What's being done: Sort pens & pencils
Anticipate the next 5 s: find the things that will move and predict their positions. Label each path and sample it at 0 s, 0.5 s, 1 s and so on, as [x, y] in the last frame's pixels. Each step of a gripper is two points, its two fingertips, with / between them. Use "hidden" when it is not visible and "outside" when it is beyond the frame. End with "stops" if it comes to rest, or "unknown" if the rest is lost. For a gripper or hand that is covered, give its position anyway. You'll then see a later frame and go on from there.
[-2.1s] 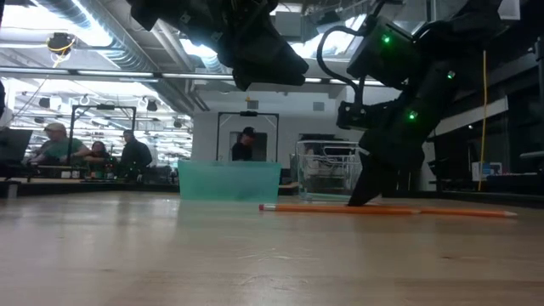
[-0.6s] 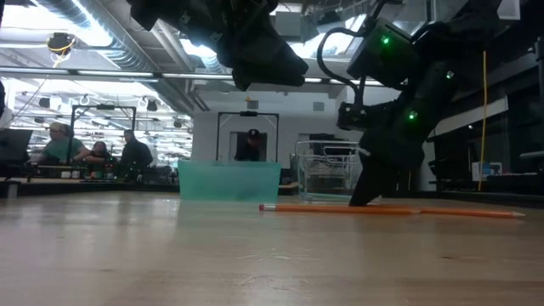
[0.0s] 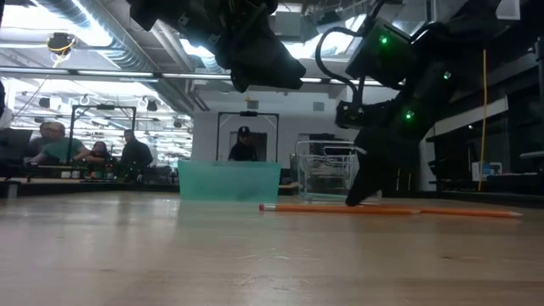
robot's left gripper: [302, 86]/[304, 75] [302, 85]/[304, 75] [297, 92]/[299, 82] [270, 139]/[274, 130] [273, 197]/[277, 196] [267, 209]/[270, 213] [267, 226]/[267, 228] [276, 220]/[276, 220] [282, 212]/[282, 212] [282, 197]/[283, 197] [289, 184]/[292, 184]
robot's right gripper: [347, 209]/[347, 209] [355, 194]/[355, 194] [363, 161]/[363, 162] [412, 70]/[408, 81] [432, 30]/[425, 47] [431, 30]/[425, 48] [431, 31]/[425, 48] [422, 55]/[416, 69] [395, 109]/[386, 117] [375, 154]/[366, 155] [372, 153]/[363, 155]

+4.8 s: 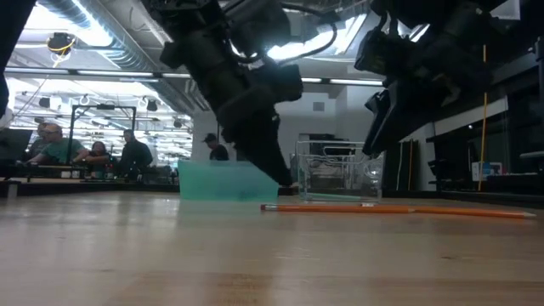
orange pencil: [341, 208] [341, 208] [341, 208] [341, 208] [342, 209] [343, 209] [343, 209] [349, 209] [378, 211] [386, 215] [386, 216]
robot's left gripper: [289, 186]/[290, 186] [269, 196]/[272, 196] [269, 212]/[271, 215] [266, 228]/[266, 229] [278, 201]/[279, 201] [274, 200]/[275, 201] [249, 168]/[251, 167] [245, 146]/[246, 144] stops
robot's right gripper: [372, 153]/[364, 155] [372, 152]/[363, 154] [370, 148]/[358, 153] [370, 148]/[358, 153] [348, 179]/[339, 177] [351, 210]/[342, 204] [359, 229]/[351, 224] [360, 232]/[359, 232] [376, 190]/[375, 190] [397, 176]/[392, 180] [448, 204]/[424, 207]

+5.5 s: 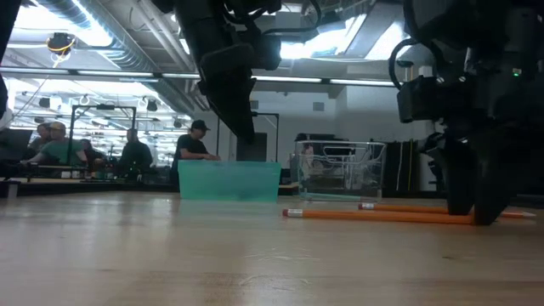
orange pencil: [386, 217] [386, 217] [387, 215] [387, 216] [380, 201] stops
robot's left gripper: [250, 144]/[252, 144] [250, 144]/[252, 144] [250, 144]/[252, 144] [250, 144]/[252, 144] [258, 139]/[260, 136] [274, 129]/[278, 121] [293, 140]/[299, 130] [299, 183]/[305, 178] [302, 204]/[308, 202] [310, 196]/[313, 194] [311, 195]/[311, 195]
robot's right gripper: [486, 238]/[459, 232] [503, 244]/[474, 237] [489, 241]/[487, 240] [476, 223]/[476, 223] [474, 235]/[474, 235] stops

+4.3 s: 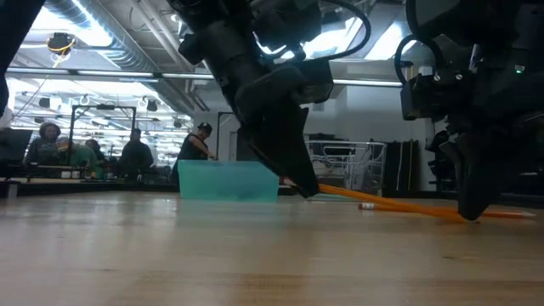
orange pencil: [380, 201] [379, 201] [373, 184] [357, 141] [341, 97] [331, 96] [329, 140] [330, 187] [332, 192] stops
robot's left gripper: [310, 196]/[315, 194] [311, 195]/[312, 195] [311, 195]/[312, 195] [309, 174]/[310, 174] [309, 92]/[309, 91] [304, 92]/[305, 92] [320, 133]/[321, 133] [313, 141]/[323, 137] [320, 65]/[328, 56] [271, 68]/[276, 61] [235, 106]/[236, 102]
robot's right gripper: [477, 237]/[477, 237] [477, 237]/[477, 237] [477, 236]/[477, 236] [482, 180]/[475, 180] [515, 83]/[508, 88] [526, 60]/[520, 65] [538, 52]/[531, 56] [542, 51]/[535, 56] [499, 34]/[490, 41] [514, 138]/[503, 145] [528, 213]/[519, 210]

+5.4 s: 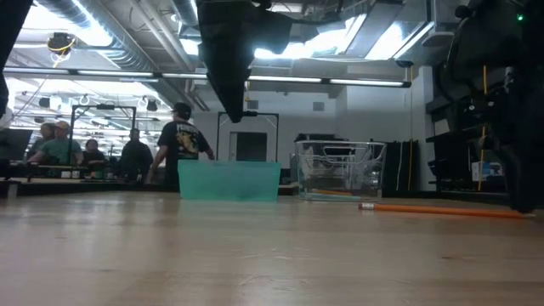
orange pencil: [447, 211] [447, 211] [439, 212] [431, 213] [426, 213] [420, 213] [419, 213] [419, 213] [425, 212] stops
robot's left gripper: [237, 122]/[238, 118] [237, 122]/[238, 118] [243, 121]/[244, 117] [283, 109]/[287, 103] [285, 108]/[289, 102] [289, 106]/[293, 99] stops
robot's right gripper: [527, 219]/[519, 217] [529, 219]/[526, 218] [537, 223]/[536, 223] [539, 231]/[539, 231] [476, 188]/[476, 188] [409, 179]/[409, 179] [399, 196]/[399, 196] [397, 200]/[398, 200] [399, 209]/[399, 209] [419, 189]/[419, 189] [452, 191]/[438, 192]

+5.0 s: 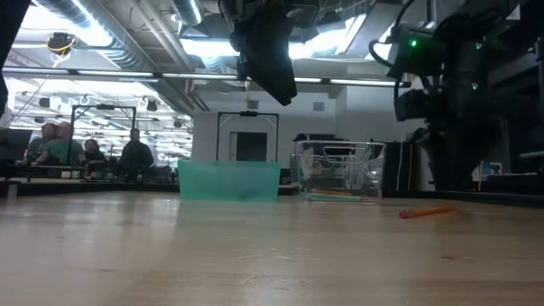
orange pencil: [428, 212] [416, 209] [409, 207] [411, 208] [414, 208] [415, 207] [417, 206] [415, 207] [412, 209] stops
robot's right gripper: [452, 191]/[438, 192] [466, 226]/[447, 221] [459, 226]/[458, 225] [453, 207]/[453, 207] [466, 203]/[456, 204] [459, 191]/[450, 193] [478, 205]/[471, 204] [473, 209]/[465, 207] [488, 215]/[476, 212] [491, 230]/[481, 225] [485, 228]/[484, 228]

